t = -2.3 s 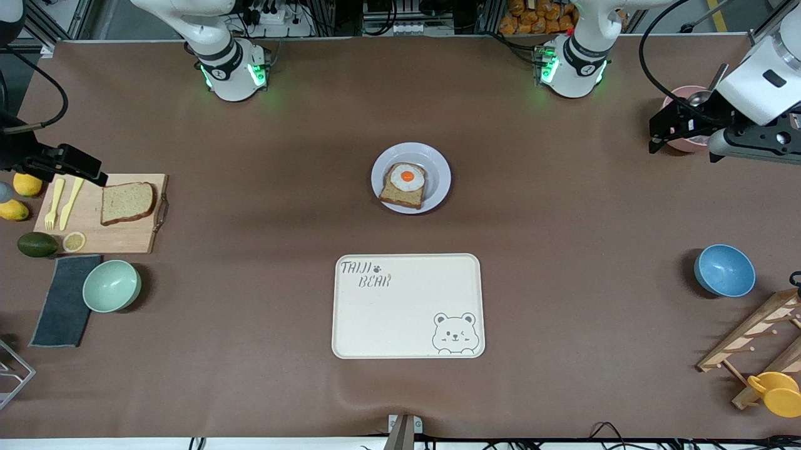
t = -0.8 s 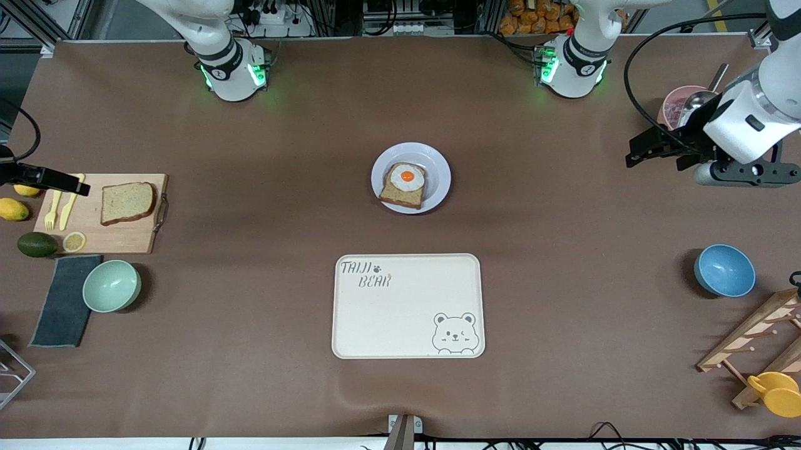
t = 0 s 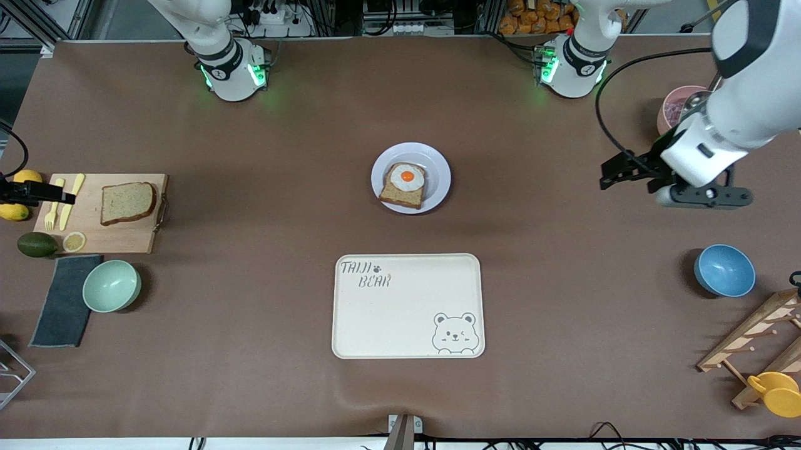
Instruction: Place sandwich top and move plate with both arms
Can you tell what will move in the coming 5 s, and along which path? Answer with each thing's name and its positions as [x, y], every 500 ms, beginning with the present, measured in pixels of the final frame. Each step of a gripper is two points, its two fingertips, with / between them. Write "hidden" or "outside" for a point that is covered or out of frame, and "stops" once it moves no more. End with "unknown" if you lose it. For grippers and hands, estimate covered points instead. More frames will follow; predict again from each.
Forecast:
plain bread slice: [128, 202] [128, 202] [128, 202] [128, 202] [128, 202] [128, 202] [128, 202] [131, 202] [136, 201] [141, 199] [169, 201]
robot's left gripper: [604, 185]/[647, 188] [578, 191]/[621, 193] [581, 193]/[623, 194] [581, 193]/[623, 195] [581, 194]/[623, 195] [579, 197]/[620, 198] [581, 200]/[623, 201] [581, 201]/[622, 201] [581, 201]/[622, 201] [582, 201]/[623, 201] [575, 205]/[616, 205]
robot's right gripper: [40, 202]/[73, 200] [47, 209]/[74, 204] [67, 215]/[89, 209] [81, 214]/[98, 210] [93, 212]/[108, 208] [97, 211]/[110, 208] [101, 210]/[111, 207] [106, 210]/[107, 210] [102, 208]/[103, 208] [106, 205]/[107, 205] [137, 207]/[138, 207]

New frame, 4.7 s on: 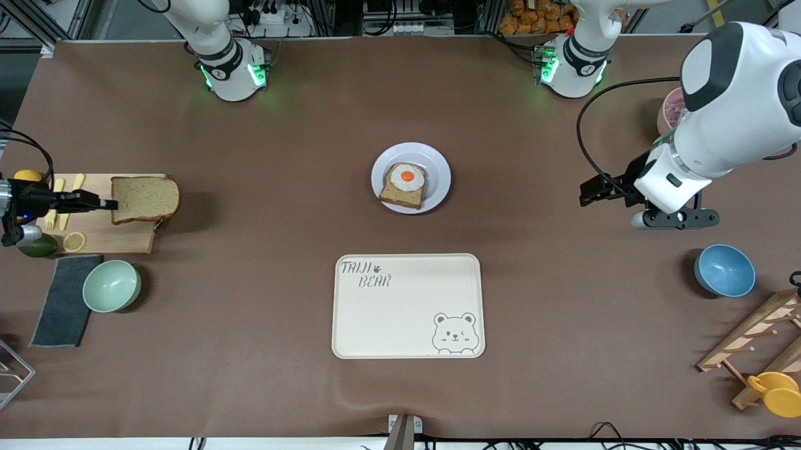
plain bread slice: [144, 199] [191, 204] [251, 195] [313, 196] [367, 190] [395, 178] [403, 175] stops
robot's left gripper: [583, 202]/[624, 202] [560, 206]/[598, 207] [549, 206]/[587, 207] [545, 206]/[582, 207] [545, 206]/[582, 207] [544, 206]/[582, 208] [543, 207]/[580, 209] [538, 206]/[575, 208] [523, 205]/[557, 207] [505, 197]/[536, 200] [485, 189]/[515, 195]
robot's right gripper: [116, 205]/[117, 205] [163, 209]/[164, 208] [222, 197]/[223, 197] [302, 196]/[303, 196] [351, 186]/[352, 186] [373, 175]/[374, 175] [382, 169]/[383, 169] [380, 172]/[381, 173] [370, 173]/[388, 174] [363, 182]/[383, 185] [344, 204]/[363, 208]

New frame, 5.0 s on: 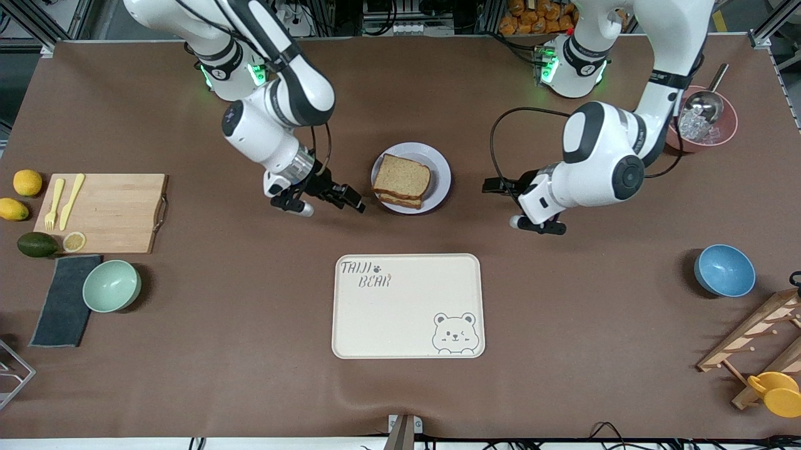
robot's left gripper: [484, 189]/[514, 194] [479, 178]/[504, 189] [470, 180]/[489, 190] [438, 179]/[455, 193] [442, 177]/[455, 194] [443, 172]/[453, 189] [440, 171]/[449, 188] [436, 172]/[443, 189] [432, 171]/[438, 186] [432, 177]/[433, 179] [433, 178]/[434, 179]
robot's right gripper: [343, 206]/[362, 209] [304, 226]/[324, 230] [246, 236]/[268, 240] [169, 228]/[195, 229] [108, 194]/[144, 196] [81, 160]/[122, 162] [81, 169]/[128, 171] [77, 174]/[125, 177] stops

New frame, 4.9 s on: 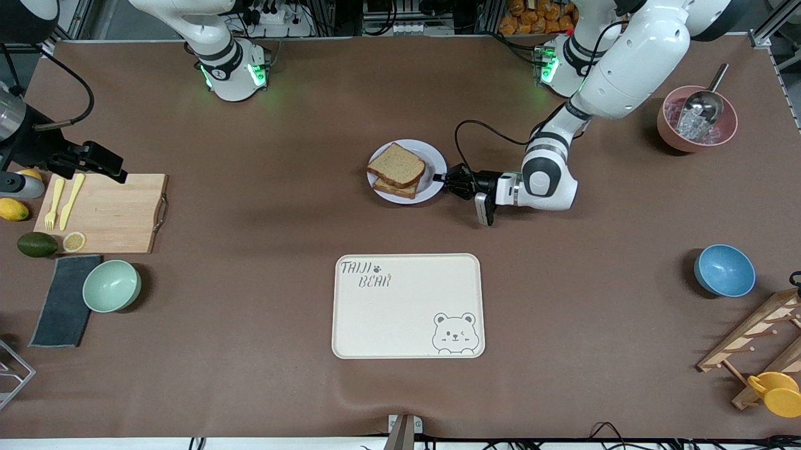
plain bread slice: [397, 166] [397, 167] [397, 173] [407, 190] [423, 214] [432, 235] [439, 266] [429, 287] [422, 299] [410, 307] [408, 310]
white round plate: [407, 171] [407, 172] [407, 177] [417, 191] [430, 213] [439, 233] [444, 260] [433, 279] [427, 290] [415, 298] [413, 302]
bread slice with fried egg: [398, 176] [398, 177] [399, 183] [411, 199] [426, 223] [437, 245] [445, 275] [436, 295] [428, 305] [417, 313] [416, 316]
robot's left gripper: [433, 178]/[433, 179] [433, 177]/[433, 178] [434, 180]/[434, 181] [446, 193]/[446, 193] [460, 211]/[460, 212] [472, 229]/[472, 229] [476, 250]/[476, 250] [463, 267]/[463, 267] [456, 276]/[457, 276] [443, 285]/[443, 285] [441, 288]/[442, 288]

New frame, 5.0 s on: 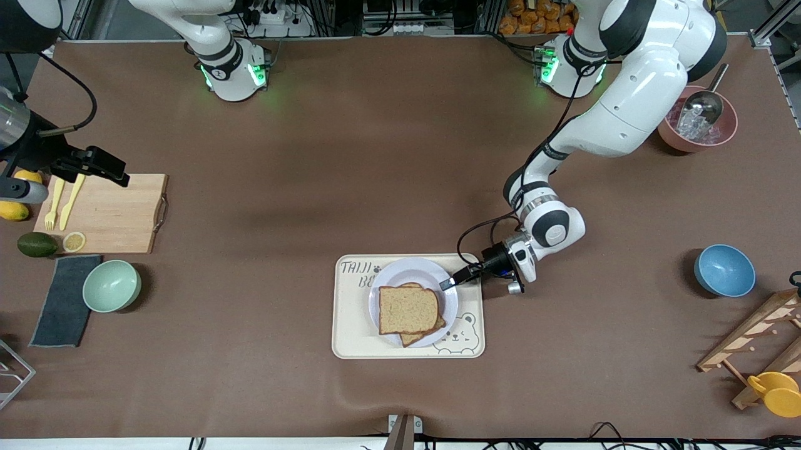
robot's left gripper: [441, 288]/[442, 288] [447, 293]/[451, 293] [455, 292]/[462, 292] [461, 286]/[468, 285] [472, 281]/[483, 280] [497, 279]/[510, 275] [518, 280]/[534, 273] [543, 285]/[562, 278] [571, 290]/[596, 287] [590, 295]/[618, 298] [616, 283]/[648, 289]

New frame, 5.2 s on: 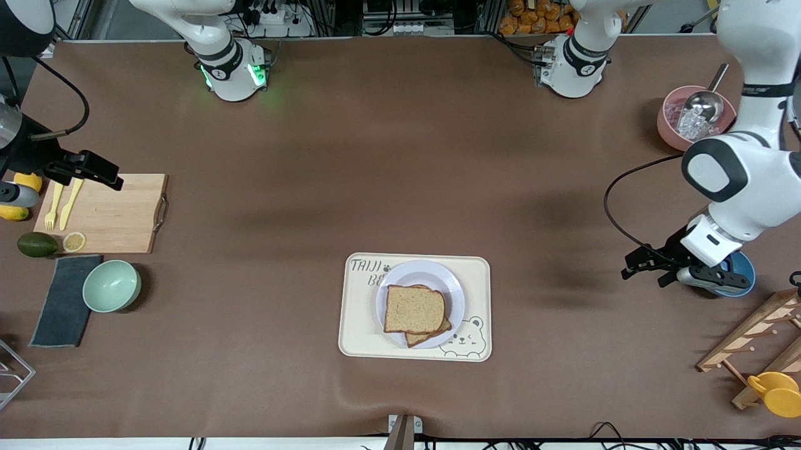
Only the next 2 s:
robot's left gripper: [626, 277]/[659, 284] [655, 257]/[695, 263] [673, 233]/[718, 236] [656, 199]/[705, 200] [665, 162]/[717, 163]

